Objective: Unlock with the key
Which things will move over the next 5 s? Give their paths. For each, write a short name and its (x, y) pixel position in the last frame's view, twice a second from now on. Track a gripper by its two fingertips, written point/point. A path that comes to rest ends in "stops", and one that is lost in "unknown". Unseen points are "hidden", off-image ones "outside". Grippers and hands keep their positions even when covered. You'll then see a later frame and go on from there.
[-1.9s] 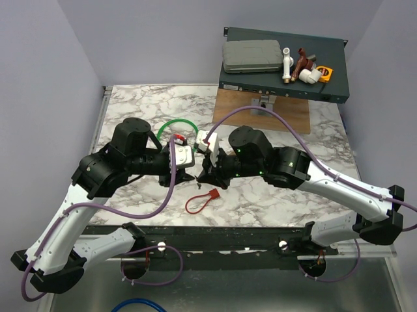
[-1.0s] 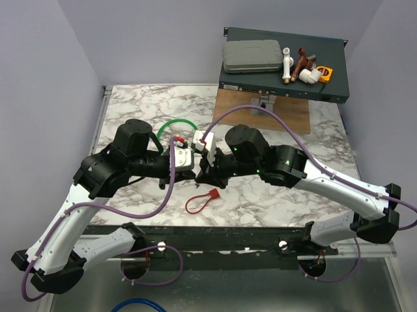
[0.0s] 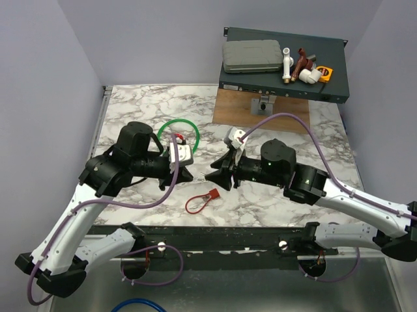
small key set: (203, 201) (199, 204) (197, 206) (200, 205) (198, 204) (195, 196) (190, 190) (191, 186) (189, 180) (187, 180) (185, 183)
robot's left gripper: (193, 178)/(193, 179) (176, 171)/(182, 180) (170, 186)/(171, 187) (173, 189)/(173, 189) (171, 182)/(173, 187) (173, 181)/(174, 183) (172, 186)/(172, 206) (175, 175)/(176, 207) (185, 175)/(187, 197) (189, 185)/(189, 186) (184, 185)/(184, 185)
robot's right gripper: (205, 176)/(210, 166) (203, 203)/(210, 193) (202, 207)/(208, 198) (200, 203)/(206, 193) (201, 203)/(207, 196) (201, 197)/(201, 196) (193, 189)/(193, 189) (195, 186)/(195, 186) (193, 180)/(193, 180) (189, 178)/(189, 178) (191, 182)/(192, 177)

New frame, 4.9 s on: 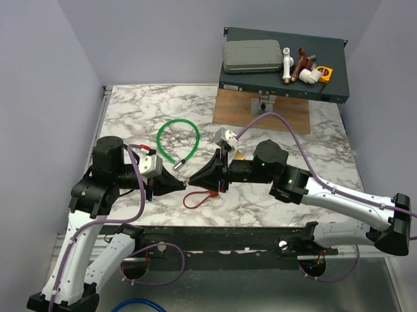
small key set: (186, 183) (182, 183) (184, 188) hidden hidden hidden (182, 186) (209, 188) (222, 188) (221, 187) (217, 184)
robot's left gripper: (187, 186)/(187, 186) (180, 184)/(180, 184) (180, 190)/(180, 190) (181, 190)/(181, 191) (180, 192)/(180, 192) (181, 188)/(181, 189) (182, 186)/(182, 189) (188, 176)/(191, 196) (210, 167)/(213, 184) (214, 180)/(213, 194) (213, 183)/(212, 192)
robot's right gripper: (189, 181)/(190, 178) (191, 178)/(192, 170) (184, 183)/(185, 175) (183, 189)/(182, 182) (181, 186)/(181, 186) (181, 190)/(181, 184) (181, 183)/(181, 183) (209, 183)/(209, 183) (229, 185)/(229, 184) (220, 180)/(220, 180) (215, 180)/(215, 180)

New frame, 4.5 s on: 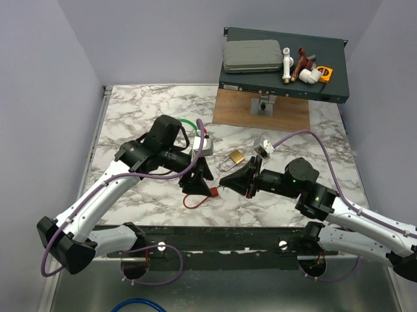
small key set: (221, 187) (217, 184) (214, 182) (210, 179) (207, 185) (205, 186) (206, 187) (204, 187) (204, 187) (205, 187) (210, 187)
robot's left gripper: (214, 180)/(213, 194) (213, 183)/(212, 192) (213, 186)/(213, 186) (207, 182)/(207, 182) (203, 185)/(203, 186) (202, 186)/(202, 187) (202, 186)/(202, 186) (201, 187)/(201, 187) (201, 187)/(201, 187) (201, 185)/(201, 186) (202, 173)/(202, 192)
robot's right gripper: (220, 180)/(220, 180) (215, 180)/(215, 180) (212, 176)/(212, 176) (214, 181)/(215, 176) (207, 180)/(209, 171) (204, 184)/(204, 183) (205, 184)/(205, 184) (204, 188)/(204, 182) (204, 189)/(206, 178) (204, 183)/(204, 183) (210, 184)/(210, 184)

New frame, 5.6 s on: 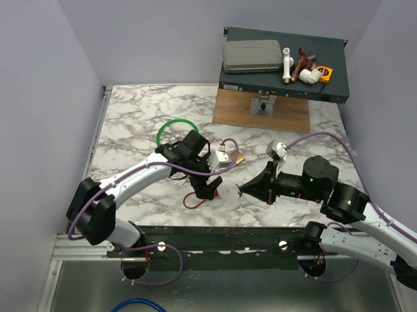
small key set: (239, 190) (243, 182) (246, 177) (244, 173) (236, 170) (231, 171) (229, 174) (230, 177) (230, 176) (226, 176) (226, 187)
red cable padlock: (201, 198) (201, 198) (201, 199) (196, 200) (182, 199) (178, 200) (180, 202) (178, 207) (176, 206) (171, 211) (173, 213)
robot's left gripper: (207, 181)/(213, 198) (210, 184)/(217, 199) (213, 188)/(219, 198) (215, 192)/(216, 196) (196, 182)/(193, 190) (189, 199)/(186, 207) (195, 197)/(191, 205) (191, 208)/(186, 216) (189, 209)/(183, 217) (184, 216)/(179, 223) (191, 205)/(191, 210)
robot's right gripper: (240, 187)/(240, 187) (245, 179)/(245, 179) (247, 176)/(247, 176) (247, 168)/(247, 168) (236, 164)/(236, 164) (232, 169)/(232, 169) (229, 173)/(229, 173) (229, 173)/(229, 173) (230, 173)/(230, 173) (226, 172)/(226, 172) (216, 190)/(216, 190)

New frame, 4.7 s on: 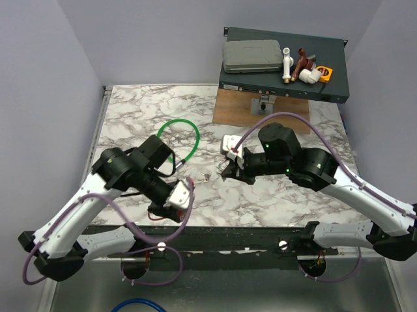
small key set: (222, 176) (229, 195) hidden hidden hidden hidden hidden hidden hidden hidden hidden
red cable padlock: (167, 214) (177, 213) (191, 211) (188, 217) (185, 221) stops
robot's left gripper: (185, 214)/(182, 221) (196, 205)/(196, 209) (210, 206)/(210, 208) (208, 215)/(207, 217) (207, 218)/(206, 220) stops
robot's right gripper: (221, 175)/(221, 175) (220, 196)/(220, 196) (226, 202)/(226, 202) (225, 206)/(225, 206) (220, 213)/(220, 213) (215, 216)/(215, 216) (214, 216)/(214, 216) (213, 217)/(213, 217) (213, 217)/(213, 217) stops

